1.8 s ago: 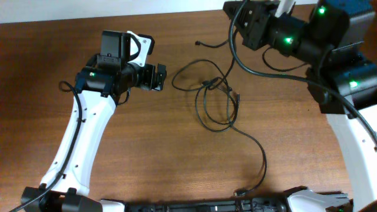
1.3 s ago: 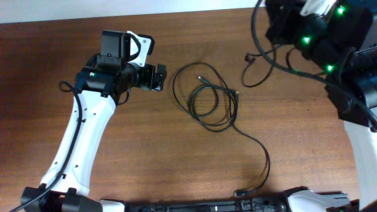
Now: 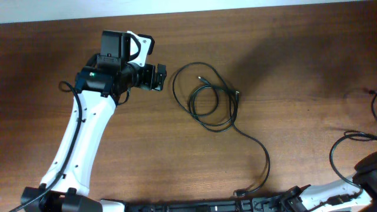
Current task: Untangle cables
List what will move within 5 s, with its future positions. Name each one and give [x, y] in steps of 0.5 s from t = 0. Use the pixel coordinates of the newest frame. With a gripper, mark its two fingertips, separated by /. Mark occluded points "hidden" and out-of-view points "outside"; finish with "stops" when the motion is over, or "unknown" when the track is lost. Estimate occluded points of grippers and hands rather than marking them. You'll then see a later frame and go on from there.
short black cable: [368, 125] [361, 135] [359, 137] stops
long black cable: [224, 115] [224, 115] [224, 115] [224, 115] [223, 115] [219, 114] [219, 114] [221, 115] [221, 116] [222, 114] [223, 102]
coiled black cable: [213, 108] [213, 108] [213, 108] [213, 108] [212, 107] [207, 105] [207, 105] [207, 106] [207, 106] [206, 107] [202, 110]
robot's left gripper: [137, 68]/[166, 74] [137, 68]/[166, 74] [137, 68]/[166, 74] [137, 68]/[166, 74] [137, 68]/[166, 74] [137, 68]/[166, 74] [137, 68]/[166, 74] [93, 71]/[125, 70] stops
robot's right gripper: outside outside [297, 51]/[325, 62] [206, 71]/[230, 67] [210, 87]/[227, 84] [217, 86]/[219, 86] [199, 87]/[218, 80] [169, 102]/[185, 90] [166, 104]/[177, 95] [191, 87]/[191, 87] [212, 24]/[212, 24]

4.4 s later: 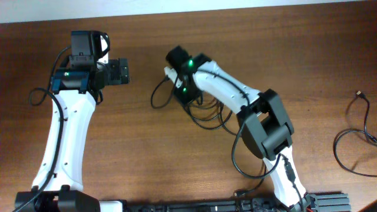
long black cable: [221, 117] [223, 101] [223, 105] [224, 106] [224, 93] [220, 71] [233, 37] [299, 55] [322, 71] [324, 75] [326, 76]
robot's right gripper: [185, 99]/[185, 99] [206, 26]/[206, 26] [214, 49]/[214, 49] [222, 59]/[222, 59] [225, 46]/[225, 46] outside outside outside outside outside [281, 45]/[304, 51]

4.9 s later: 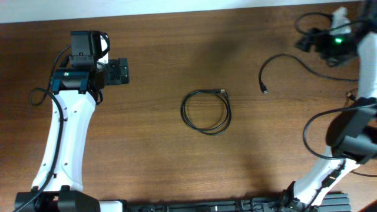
long black cable: [324, 75] [332, 80] [336, 81] [350, 87] [361, 94] [364, 98] [366, 100] [365, 99] [365, 99] [365, 99] [367, 103]
coiled black cable: [206, 111] [206, 111] [206, 111] [206, 111] [206, 111] [206, 111] [206, 111] [206, 111] [206, 111] [207, 114] [282, 96]
robot's right gripper: [295, 45]/[317, 54] [249, 69]/[271, 69] [256, 86]/[268, 86] [271, 77]/[271, 77] [373, 89]/[376, 92] [328, 66]/[351, 82] [239, 72]/[264, 70] [188, 108]/[208, 94] [184, 125]/[199, 114] [189, 129]/[191, 128] [216, 96]/[216, 96]

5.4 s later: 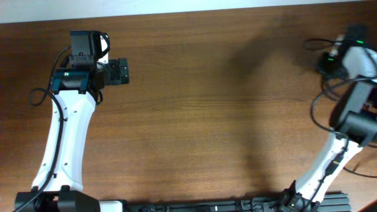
long black cable: [368, 106] [370, 113] [372, 119] [373, 125] stops
coiled black cable: [342, 81] [347, 84] [353, 86] [358, 88] stops
robot's left gripper: [90, 71]/[123, 69] [90, 71]/[123, 69] [90, 71]/[123, 69] [90, 71]/[123, 69] [90, 71]/[123, 69] [100, 66]/[134, 67] [95, 100]/[132, 102] [102, 125]/[134, 125] stops
robot's right gripper: [323, 72]/[323, 72] [354, 35]/[361, 38] [240, 38]/[265, 35] [220, 44]/[248, 38] [220, 44]/[248, 38] [220, 44]/[247, 38] [219, 44]/[247, 38] [219, 44]/[247, 38] [220, 44]/[247, 38] [220, 44]/[247, 38] [225, 28]/[255, 18]

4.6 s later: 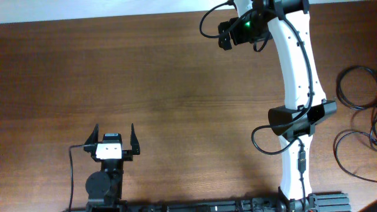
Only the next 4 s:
robot's right gripper: [220, 44]/[248, 38] [224, 42]/[254, 32] [230, 76]/[257, 65] [249, 102]/[278, 93] [263, 114]/[293, 110] [265, 116]/[296, 113] stops

